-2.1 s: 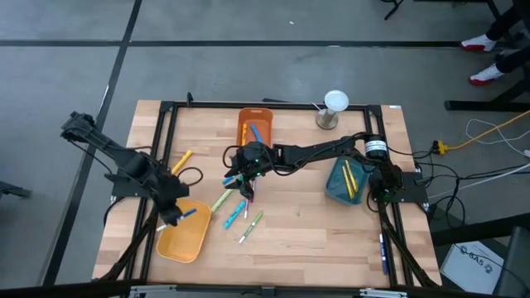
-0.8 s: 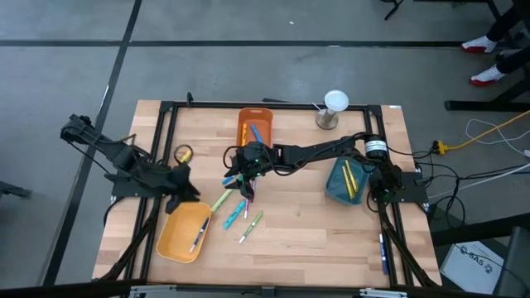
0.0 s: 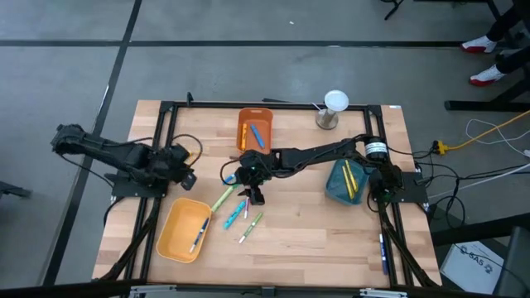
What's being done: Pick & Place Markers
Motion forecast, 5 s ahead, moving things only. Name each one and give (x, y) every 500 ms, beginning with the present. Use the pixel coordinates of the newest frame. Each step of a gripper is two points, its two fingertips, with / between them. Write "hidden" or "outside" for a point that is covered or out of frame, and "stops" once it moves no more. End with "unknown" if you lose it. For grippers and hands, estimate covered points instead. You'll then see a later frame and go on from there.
yellow marker: (181, 162) (181, 162) (181, 162) (181, 161) (179, 158) (177, 156) (177, 154) (180, 153) (183, 153) (185, 153) (195, 151)
robot's left gripper: (190, 167)/(193, 170) (183, 161)/(187, 165) (181, 160)/(186, 164) (184, 158)/(190, 162) (184, 159)/(189, 163) (183, 148)/(189, 152) (174, 150)/(181, 152) (177, 150)/(184, 152) (180, 153)/(186, 155) (184, 154)/(186, 155) (198, 150)/(200, 151)
robot's right gripper: (238, 194)/(236, 184) (239, 204)/(236, 193) (240, 210)/(238, 199) stops

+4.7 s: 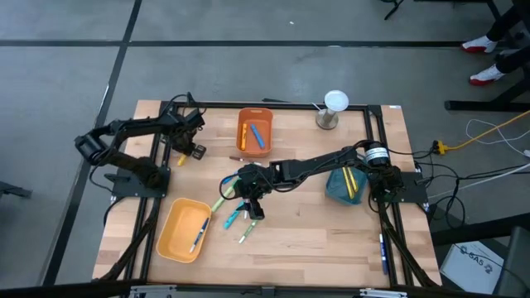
yellow marker: (185, 153) (201, 149) (209, 141) (220, 125) (230, 117) (239, 115) (253, 109) (257, 109) (256, 116) (256, 120) (257, 127)
robot's left gripper: (187, 153)/(189, 155) (202, 148)/(204, 149) (210, 141)/(212, 142) (224, 123)/(225, 125) (228, 113)/(230, 116) (241, 112)/(242, 115) (255, 106)/(256, 108) (259, 107)/(260, 110) (258, 117)/(259, 119) (257, 118)/(260, 122) (253, 112)/(256, 116)

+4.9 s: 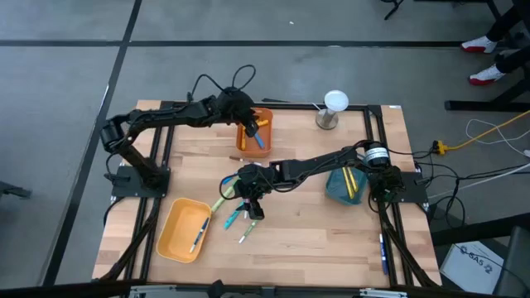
robot's left gripper: (255, 113)/(259, 117) (238, 125)/(241, 130) (224, 149)/(226, 154) (221, 168)/(222, 173) (216, 177)/(218, 182) (227, 176)/(228, 181) (230, 164)/(231, 169) (233, 165)/(234, 169) (221, 169)/(221, 173) (210, 167)/(210, 170) (209, 168)/(209, 171)
robot's right gripper: (236, 210)/(234, 199) (236, 210)/(234, 199) (236, 210)/(234, 199) (236, 210)/(234, 199) (236, 210)/(234, 199) (236, 210)/(233, 198) (239, 214)/(239, 204) (269, 213)/(270, 203) (260, 199)/(261, 188) (255, 193)/(256, 182) (248, 192)/(248, 181)

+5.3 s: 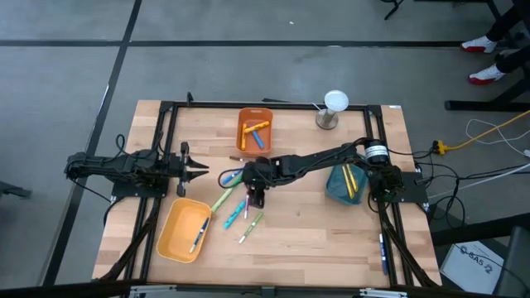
green and white pen: (251, 227) (251, 227) (251, 227) (251, 227) (251, 227) (251, 227) (251, 228) (252, 229) (247, 229) (236, 232) (216, 229)
robot's right gripper: (248, 192)/(250, 181) (263, 192)/(269, 185) (263, 195)/(270, 187) (258, 197)/(265, 189) (245, 218)/(246, 206) (251, 231)/(247, 219) (254, 231)/(249, 220) (256, 228)/(254, 222) (254, 228)/(253, 226) (240, 232)/(239, 230) (221, 222)/(221, 220)

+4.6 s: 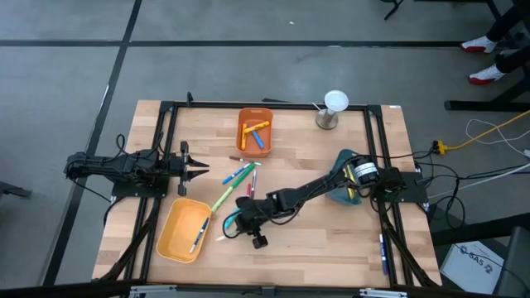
green and white pen: (234, 233) (211, 228) (192, 224) (186, 223) (190, 231) (190, 239) stops
robot's right gripper: (237, 231)/(237, 229) (216, 222)/(216, 220) (195, 225)/(195, 223) (189, 219)/(188, 216) (189, 218)/(187, 206) (209, 222)/(207, 210) (228, 223)/(226, 211) (237, 219)/(233, 208) (237, 216)/(234, 208) (236, 215)/(235, 212) (236, 217)/(234, 213)

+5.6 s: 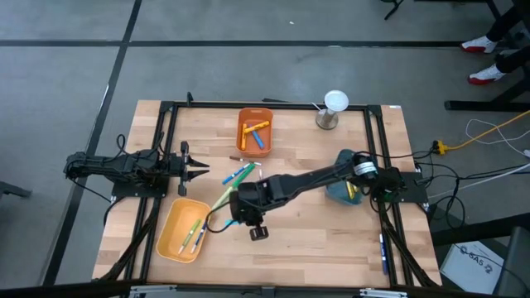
turquoise marker: (240, 219) (240, 222) (230, 223) (238, 200) (246, 177) (254, 153) (260, 135) (260, 125) (258, 119) stops
robot's right gripper: (243, 219)/(242, 215) (244, 223)/(244, 219) (234, 223)/(234, 219) (234, 222)/(234, 219) (252, 182)/(254, 178) (254, 156)/(256, 153) (260, 135)/(263, 133) (261, 126)/(264, 125) stops

